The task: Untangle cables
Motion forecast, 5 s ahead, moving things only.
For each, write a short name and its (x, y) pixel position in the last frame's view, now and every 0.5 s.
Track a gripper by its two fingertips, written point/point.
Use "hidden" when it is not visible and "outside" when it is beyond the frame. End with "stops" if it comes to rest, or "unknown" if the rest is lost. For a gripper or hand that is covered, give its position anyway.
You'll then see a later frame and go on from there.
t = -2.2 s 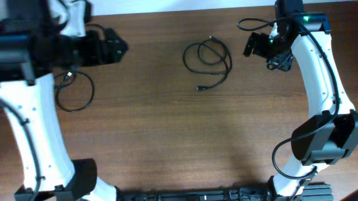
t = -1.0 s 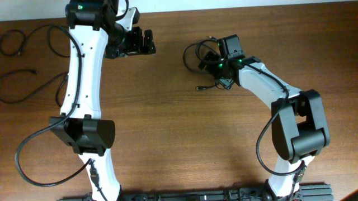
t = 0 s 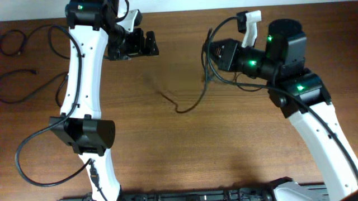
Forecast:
black cable: (196, 81) (186, 108) (186, 111) (184, 111) (174, 111) (164, 110) (143, 101) (94, 80) hidden (22, 172) (31, 156)
robot's left gripper: (132, 57)/(158, 53) (140, 54)/(165, 47) (136, 54)/(161, 44) (138, 53)/(162, 39) (161, 60)/(176, 39) (171, 59)/(176, 50) (158, 58)/(158, 58) (78, 30)/(78, 30) outside outside outside
robot's right gripper: (204, 48)/(204, 48) (191, 66)/(191, 66) (195, 72)/(195, 72) (196, 76)/(196, 76) (172, 78)/(173, 78) (169, 72)/(169, 72) (171, 79)/(192, 73) (207, 68)/(235, 68) (217, 66)/(246, 66) stops

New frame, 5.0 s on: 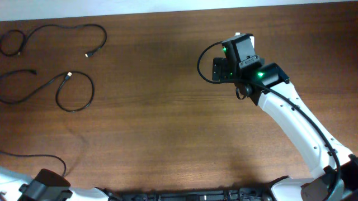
black cable: (31, 156) (35, 159) (39, 161) (38, 153) (40, 153) (40, 155) (46, 161) stops
robot's left gripper: outside outside outside outside outside outside outside (15, 114)/(15, 89) (61, 99)/(80, 77) (93, 139)/(115, 121) (96, 153)/(107, 136)
robot's right gripper: (219, 66)/(248, 66) (218, 64)/(248, 65) (218, 63)/(247, 64) (218, 63)/(247, 63) (217, 62)/(247, 63) (217, 61)/(247, 62) (216, 61)/(246, 62) (215, 61)/(244, 62) (256, 53)/(283, 63) stops

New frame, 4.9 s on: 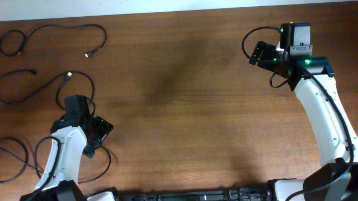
black cable: (48, 163) (48, 163) (48, 162) (44, 161) (40, 159) (33, 156) (34, 159) stops
robot's left gripper: (93, 150)/(107, 131) (100, 150)/(103, 145) (101, 146)/(101, 146) (99, 148)/(99, 148) (70, 131)/(70, 131) (36, 129)/(36, 129) (27, 142)/(24, 126) outside (5, 177)/(6, 170) (9, 170)/(9, 170) (14, 160)/(15, 157)

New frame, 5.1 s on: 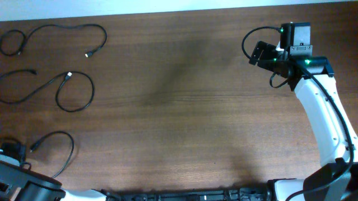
robot's left gripper: (13, 161)/(16, 155) (21, 111)/(34, 92) (101, 81)/(126, 73) (102, 83)/(127, 75) stops
robot's right gripper: (255, 54)/(282, 63) (255, 54)/(282, 63) (253, 54)/(279, 63) (238, 86)/(268, 90) (242, 94)/(274, 96) (264, 95)/(298, 92) (250, 110)/(282, 102) (252, 107)/(284, 101) (255, 109)/(285, 107) stops

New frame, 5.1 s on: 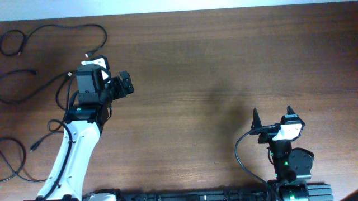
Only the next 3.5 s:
robot's left gripper: (102, 84)/(128, 76) (93, 117)/(121, 108) (85, 137)/(114, 127) (89, 120)/(119, 115) stops

